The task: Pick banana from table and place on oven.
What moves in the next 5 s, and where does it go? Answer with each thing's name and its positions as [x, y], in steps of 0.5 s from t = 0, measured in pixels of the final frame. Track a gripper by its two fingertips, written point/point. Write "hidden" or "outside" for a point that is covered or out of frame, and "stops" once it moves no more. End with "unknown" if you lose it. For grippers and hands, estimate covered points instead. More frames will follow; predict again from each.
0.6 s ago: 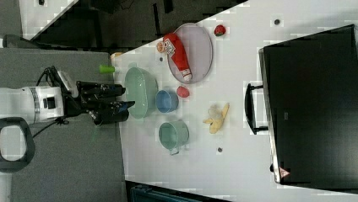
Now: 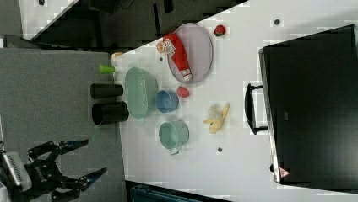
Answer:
yellow plush peeled banana: [216, 118] [216, 118] [216, 118] [217, 118] [217, 118] [210, 119] [207, 120] [214, 121] [221, 123] [244, 125] [292, 128]
black two-finger robot gripper: [88, 142]/[107, 169] [145, 119]/[161, 141] [188, 108]/[202, 126] [207, 112]/[220, 128] [217, 111]/[228, 123] [212, 111]/[222, 120] [210, 112]/[221, 119] [219, 112]/[231, 121] [228, 112]/[241, 122] [253, 114]/[266, 126] [298, 121]/[310, 132]

